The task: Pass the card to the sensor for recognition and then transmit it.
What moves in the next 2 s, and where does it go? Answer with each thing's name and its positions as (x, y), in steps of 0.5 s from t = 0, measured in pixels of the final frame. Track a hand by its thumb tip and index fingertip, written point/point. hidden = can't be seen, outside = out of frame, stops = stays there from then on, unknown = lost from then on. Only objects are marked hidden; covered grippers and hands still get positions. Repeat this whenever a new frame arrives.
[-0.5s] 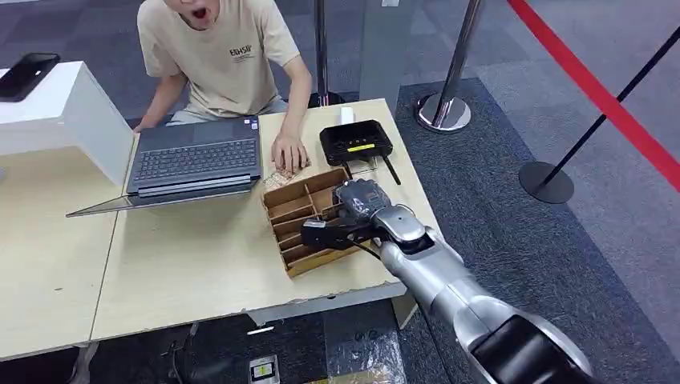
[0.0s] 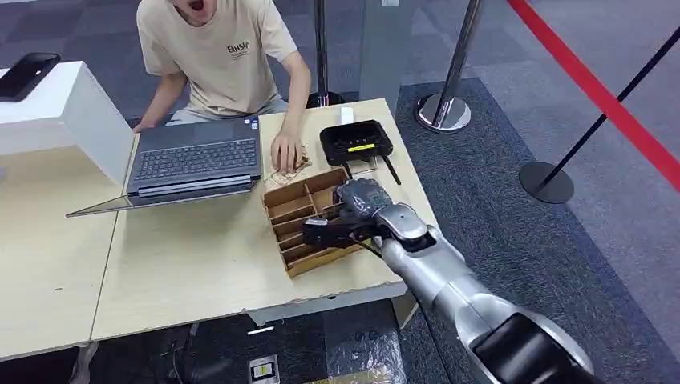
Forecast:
yellow patterned card in clear wrapper: hidden (317, 155) (318, 97) (336, 102) (335, 125)
robot hand: (339, 208)/(336, 193) (325, 144)/(326, 127) (335, 87)/(339, 66) (353, 102)/(352, 80) (360, 125)/(361, 93)
human hand on the right: (273, 158)/(276, 171) (274, 151)/(276, 164) (290, 120)/(290, 141) (337, 84)/(338, 107) (343, 112)/(335, 124)

